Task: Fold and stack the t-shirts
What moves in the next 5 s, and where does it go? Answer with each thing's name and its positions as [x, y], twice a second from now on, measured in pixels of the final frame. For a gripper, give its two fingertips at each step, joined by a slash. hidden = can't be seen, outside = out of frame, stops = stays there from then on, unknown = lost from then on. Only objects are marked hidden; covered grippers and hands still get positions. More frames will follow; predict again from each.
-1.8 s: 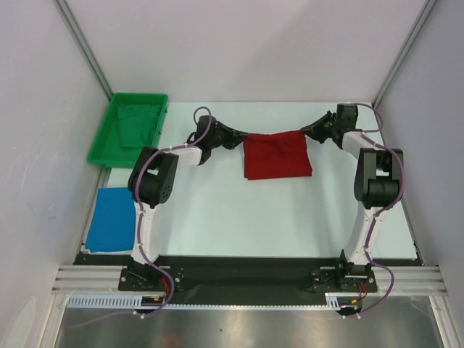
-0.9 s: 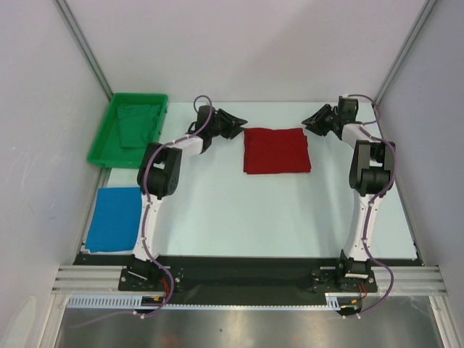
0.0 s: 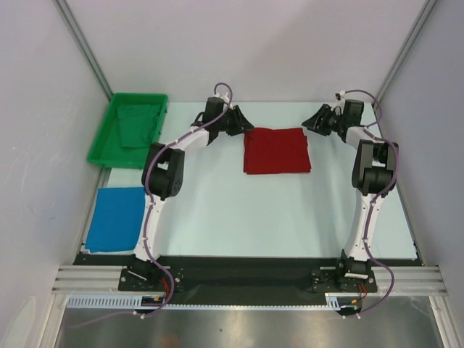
robot's left gripper: [249, 130]/[253, 128] [245, 133]/[250, 131] [247, 134]/[251, 132] [252, 129]/[252, 128] [252, 121]/[253, 121] [244, 129]/[248, 127] [252, 144]/[256, 143] [217, 130]/[224, 126] [195, 135]/[202, 128] [197, 142]/[204, 135] [218, 144]/[223, 136]
robot's right gripper: [302, 125]/[307, 128] [297, 126]/[302, 129] [297, 127]/[301, 130] [300, 130]/[300, 130] [309, 129]/[309, 129] [313, 133]/[317, 136] [305, 139]/[312, 142] [259, 169]/[276, 154] [254, 173]/[257, 156] [256, 163]/[257, 156] [258, 158]/[258, 157]

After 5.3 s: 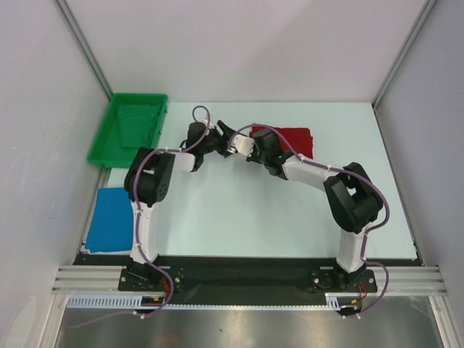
red t-shirt: [281, 146] [281, 144] [281, 143] [282, 144] [282, 147] [264, 159] [226, 172] [186, 181] [170, 185] [162, 192] [151, 191]
robot's left gripper: [241, 146]/[246, 137] [252, 146]/[257, 135] [249, 149]/[255, 135] [258, 148]/[264, 132] [262, 140]/[262, 139] [245, 145]/[245, 145] [205, 159]/[205, 159] [161, 161]/[161, 161] [146, 163]/[146, 163] [135, 169]/[135, 169] [118, 170]/[118, 170]
robot's right gripper: [264, 151]/[264, 150] [267, 153]/[267, 152] [269, 150]/[269, 149] [268, 150]/[269, 149] [269, 156]/[270, 154] [285, 159]/[301, 149] [281, 171]/[299, 161] [277, 175]/[295, 164] [276, 177]/[293, 166] [275, 180]/[291, 169] [275, 182]/[292, 171]

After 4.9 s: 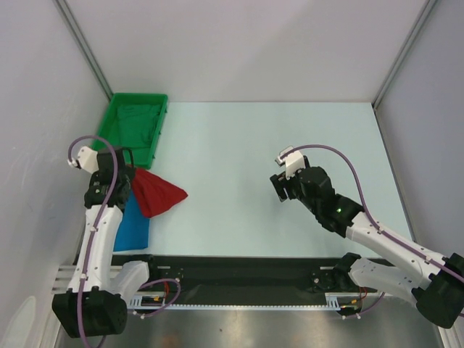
red t-shirt: [154, 193] [143, 187] [132, 182] [127, 184] [122, 183] [119, 183] [119, 187] [122, 193] [123, 202] [122, 208] [118, 215]
robot's left gripper: [124, 171]/[124, 171] [115, 163]/[115, 163] [103, 157]/[103, 157] [95, 164]/[95, 164] [92, 164]/[92, 164] [87, 162]/[87, 162] [85, 172]/[85, 172] [85, 186]/[85, 186] [91, 209]/[91, 209] [89, 223]/[89, 222] [88, 229]/[90, 202]
robot's right gripper: [275, 182]/[292, 171] [276, 185]/[293, 174] [276, 186]/[293, 174] [276, 186]/[293, 175] [276, 187]/[292, 175] [276, 187]/[293, 176] [276, 188]/[292, 177] [275, 188]/[292, 177] [273, 190]/[289, 178] [272, 192]/[287, 179] [269, 194]/[284, 181]

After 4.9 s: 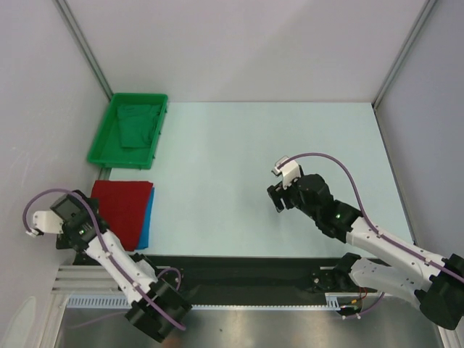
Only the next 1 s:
robot's left gripper: [86, 234]/[88, 207] [166, 183]/[182, 168] [204, 203]/[211, 204]
robot's right gripper: [269, 194]/[285, 181] [264, 200]/[285, 191] [274, 212]/[287, 216]

